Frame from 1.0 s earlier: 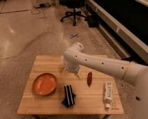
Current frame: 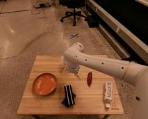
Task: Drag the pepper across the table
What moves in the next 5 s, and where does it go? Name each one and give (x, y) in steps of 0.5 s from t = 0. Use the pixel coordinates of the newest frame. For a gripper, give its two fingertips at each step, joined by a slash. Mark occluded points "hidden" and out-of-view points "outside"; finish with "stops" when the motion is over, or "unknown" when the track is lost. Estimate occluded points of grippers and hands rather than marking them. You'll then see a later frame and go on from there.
dark red pepper: (89, 79) (89, 79) (89, 79) (89, 79) (89, 79) (89, 79) (89, 77) (88, 79) (88, 84) (87, 88) (87, 91)
robot's right gripper: (78, 79)/(63, 73) (78, 79)/(63, 73) (79, 79)/(64, 73) (85, 79)/(71, 74) (89, 81)/(76, 76) (92, 81)/(81, 77) (88, 81)/(84, 80) (86, 83)/(85, 83) (85, 87)/(84, 87) (84, 91)/(83, 91) (84, 94)/(83, 93)

